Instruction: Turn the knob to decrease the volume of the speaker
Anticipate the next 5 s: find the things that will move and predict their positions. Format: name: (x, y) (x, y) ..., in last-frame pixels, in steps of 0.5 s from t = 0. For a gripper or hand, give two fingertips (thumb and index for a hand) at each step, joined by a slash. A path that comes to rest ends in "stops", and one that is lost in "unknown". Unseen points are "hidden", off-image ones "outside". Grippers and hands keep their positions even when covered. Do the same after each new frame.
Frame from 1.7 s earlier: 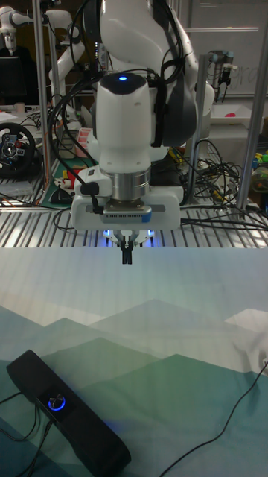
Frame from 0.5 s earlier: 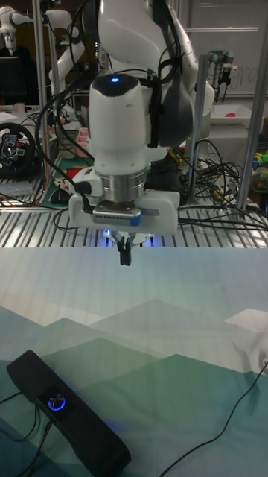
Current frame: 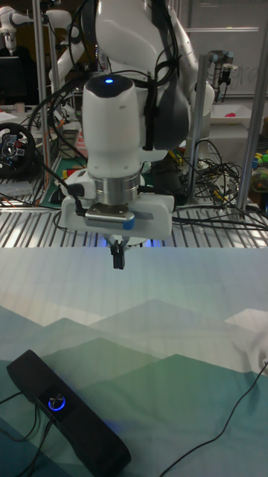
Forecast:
black soundbar speaker: (69, 414) (69, 414) (69, 414) (77, 407) (96, 389) (116, 371) (124, 364) stops
volume knob with blue ring: (57, 402) (57, 402) (57, 402) (65, 393) (85, 373) (106, 353) (114, 345) stops
robot gripper: (116, 268)/(121, 269) (109, 272)/(114, 273) (101, 277)/(107, 278) (97, 279)/(103, 280) (98, 279)/(104, 280) (99, 278)/(105, 280) (100, 282)/(105, 284) (100, 288)/(105, 290) (101, 295)/(105, 297) (102, 301)/(106, 303) (103, 308)/(107, 310)
human hand: outside outside outside (118, 408)/(90, 441) (131, 395)/(102, 428) (145, 381)/(114, 414) outside outside outside outside outside

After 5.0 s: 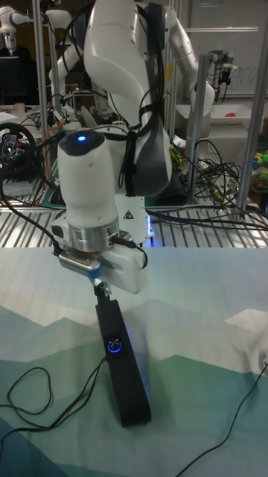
robot gripper: (103, 308)/(107, 310) (105, 313)/(109, 316) (108, 319)/(111, 321) (111, 324)/(113, 327) (111, 324)/(113, 327) (111, 324)/(113, 328) (111, 324)/(113, 328) (111, 324)/(112, 329) (111, 324)/(113, 334) (112, 326)/(114, 340) (112, 328)/(115, 345)

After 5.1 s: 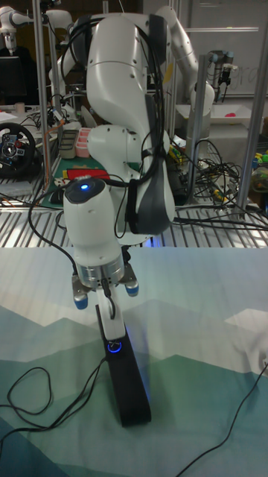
robot gripper: (112, 328)/(115, 346) (112, 329)/(116, 350) (112, 330)/(117, 354) (113, 331)/(117, 357) (113, 332)/(118, 360) (113, 334)/(118, 360) (113, 337)/(118, 359) (113, 339)/(118, 358) (114, 340)/(118, 358) (114, 341)/(118, 357) (114, 343)/(117, 356)

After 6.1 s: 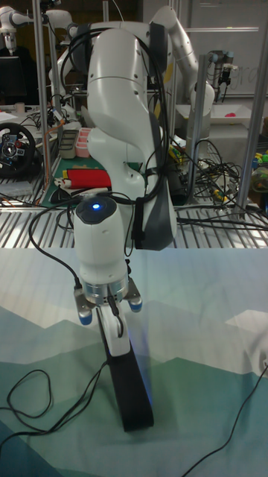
robot gripper: (115, 345)/(117, 355) (115, 345)/(118, 354) (116, 344)/(120, 353) (116, 344)/(120, 353) (116, 344)/(120, 353) (115, 344)/(121, 353) (115, 344)/(121, 353) stops

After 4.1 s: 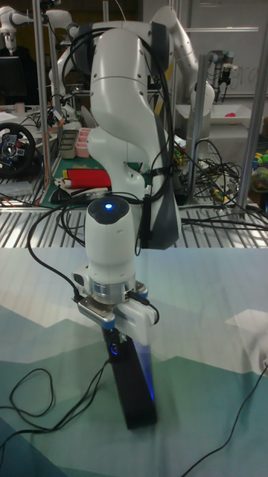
robot gripper: (114, 345)/(122, 353) (113, 346)/(123, 352) (113, 346)/(123, 352) (112, 347)/(123, 352) (112, 347)/(123, 351) (111, 348)/(124, 351) (111, 348)/(124, 351) (111, 349)/(124, 350) (110, 350)/(126, 350) (107, 351)/(129, 351) (104, 353)/(132, 351)

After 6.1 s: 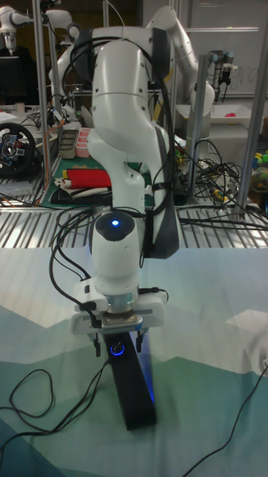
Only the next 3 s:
robot gripper: (98, 356)/(139, 352) (97, 346)/(139, 343) (94, 336)/(136, 334) (88, 324)/(131, 322) (82, 312)/(125, 310) (78, 307)/(122, 306) (77, 306)/(121, 304)

